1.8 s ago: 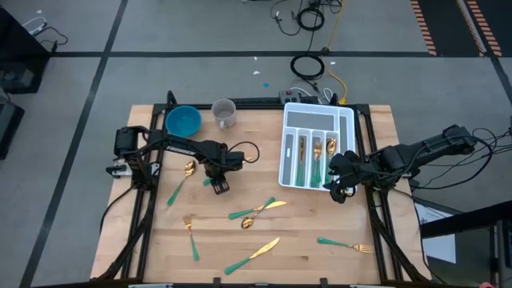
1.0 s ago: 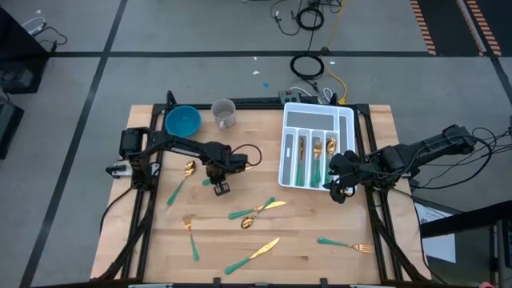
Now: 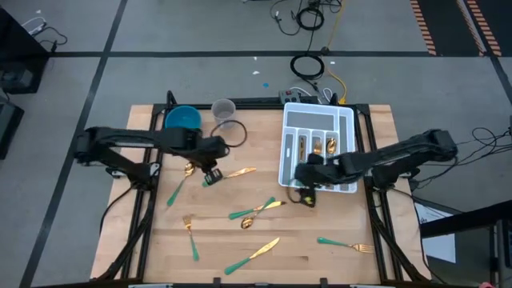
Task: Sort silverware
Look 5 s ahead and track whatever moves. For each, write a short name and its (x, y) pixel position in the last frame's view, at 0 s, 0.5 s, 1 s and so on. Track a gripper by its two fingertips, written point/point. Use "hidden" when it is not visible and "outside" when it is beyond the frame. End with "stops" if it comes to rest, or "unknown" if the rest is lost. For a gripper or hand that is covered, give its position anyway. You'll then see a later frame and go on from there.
gold knife with green handle: (229, 177) (229, 177) (229, 177) (229, 177) (229, 177) (229, 177) (229, 177) (229, 176) (236, 185) stops
robot's left gripper: (212, 165)/(213, 166) (216, 163)/(216, 164) (221, 170)/(222, 171) (222, 162)/(223, 163) (222, 177)/(224, 182) (216, 177)/(219, 184) (215, 178)/(217, 185) (216, 180)/(216, 181) (220, 176)/(220, 176) (229, 189)/(230, 194) (228, 186)/(230, 192)
robot's right gripper: (295, 190)/(299, 177) (276, 175)/(278, 161) (292, 177)/(294, 163) (312, 177)/(312, 163) (339, 165)/(343, 151) (350, 157)/(356, 144) stops

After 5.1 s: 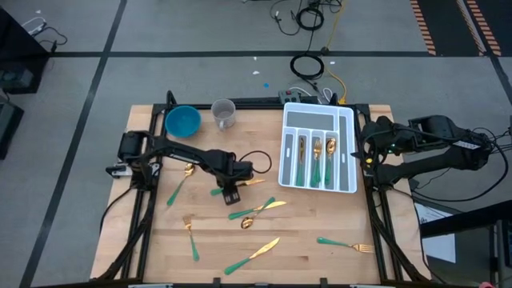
robot's left gripper: (228, 186)/(230, 192) (230, 184)/(232, 191) (231, 190)/(231, 191) (229, 189)/(229, 189) (226, 184)/(226, 184) (212, 170)/(212, 170) (189, 164)/(190, 168) (174, 154)/(176, 157) (171, 151)/(173, 154) (170, 148)/(173, 152) (170, 142)/(172, 145)
robot's right gripper: (351, 154)/(357, 141) (351, 154)/(357, 141) (351, 154)/(357, 141) (352, 153)/(358, 140) (333, 160)/(339, 147) (278, 179)/(280, 165) (239, 188)/(236, 174) (226, 195)/(224, 181) (238, 195)/(235, 184) (240, 189)/(240, 189) (238, 182)/(238, 182)

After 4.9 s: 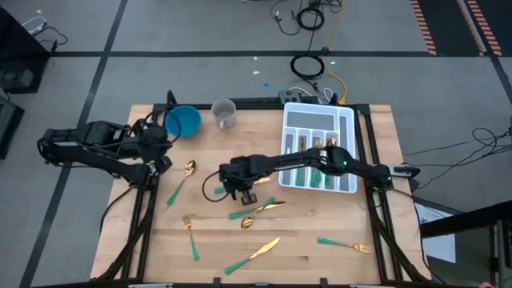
gold knife with green handle: (242, 185) (237, 170) (259, 164) (281, 158) (302, 152) (305, 156) (301, 156) (300, 156) stops
robot's left gripper: (170, 143)/(172, 146) (170, 140)/(172, 144) (170, 138)/(173, 141) (170, 136)/(173, 140) (170, 134)/(172, 137) stops
robot's right gripper: (239, 184)/(239, 184) (234, 172)/(234, 172) (278, 151)/(278, 151) (289, 140)/(289, 140) (318, 147)/(318, 147) (318, 149)/(318, 149) (308, 154)/(308, 154) (300, 160)/(300, 160) (300, 161)/(300, 161) (299, 162)/(299, 162) (295, 156)/(295, 155)

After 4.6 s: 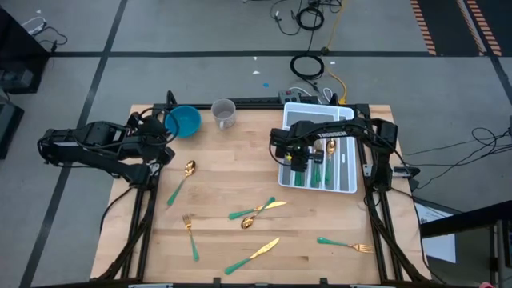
gold fork with green handle: (346, 245) (346, 245) (346, 245) (346, 245) (346, 245) (346, 245) (346, 244) (347, 243) (347, 242) (344, 242) (328, 230)
robot's left gripper: (169, 130)/(172, 133) (169, 131)/(172, 134) (176, 136)/(178, 139) (182, 142)/(185, 145) stops
robot's right gripper: (298, 161)/(298, 161) (294, 154)/(294, 153) (319, 159)/(317, 156) (339, 212)/(339, 203) (342, 246)/(346, 235) (349, 248)/(357, 242) (351, 252)/(355, 241) (349, 250)/(353, 239) (354, 245)/(355, 242) (352, 250)/(352, 250) (331, 238)/(331, 238)

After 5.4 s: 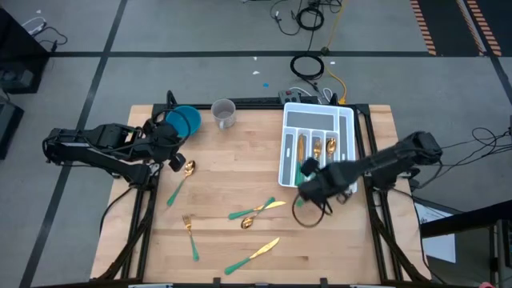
gold fork with green handle: (319, 184) (319, 173) (319, 161) (318, 158) (316, 160) stops
robot's left gripper: (182, 140)/(185, 143) (182, 138)/(184, 141) (181, 137)/(184, 140) (181, 135)/(183, 138) (181, 135)/(184, 138) (181, 136)/(184, 139) (186, 147)/(188, 150) (227, 163)/(229, 167) (251, 192)/(253, 195) (249, 210)/(251, 213) (251, 214)/(254, 217)
robot's right gripper: (322, 182)/(322, 182) (324, 137)/(324, 137) (320, 138)/(320, 138) (319, 150)/(319, 150) (315, 157)/(315, 157) (315, 158)/(313, 157) (312, 152)/(307, 149) (317, 134)/(316, 128) (343, 128)/(345, 121) (348, 127)/(350, 120) (348, 127)/(350, 120)

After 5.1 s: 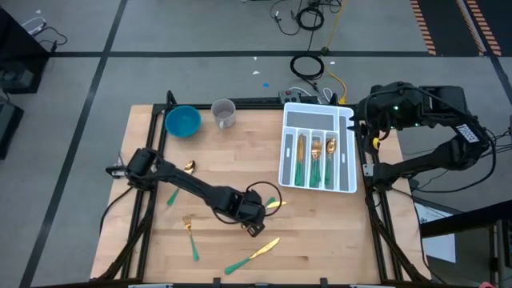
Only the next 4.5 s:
gold spoon with green handle: (258, 214) (258, 216) hidden hidden hidden (274, 113) (270, 102) (273, 97) stops
robot's left gripper: (250, 214)/(252, 217) (254, 217)/(256, 220) (254, 219)/(254, 220) (262, 217)/(262, 217) (269, 155)/(269, 155) (280, 117)/(280, 117) (278, 108)/(278, 108) (279, 99)/(279, 100) (282, 101)/(282, 102) (282, 102)/(282, 103)
robot's right gripper: (348, 128)/(350, 120) (350, 127)/(351, 120) (350, 127)/(352, 120) (350, 134)/(351, 127) (355, 126)/(357, 119) (327, 135)/(326, 127) (300, 126)/(302, 117) (302, 122)/(304, 112) (295, 119)/(298, 109) (296, 120)/(299, 110)

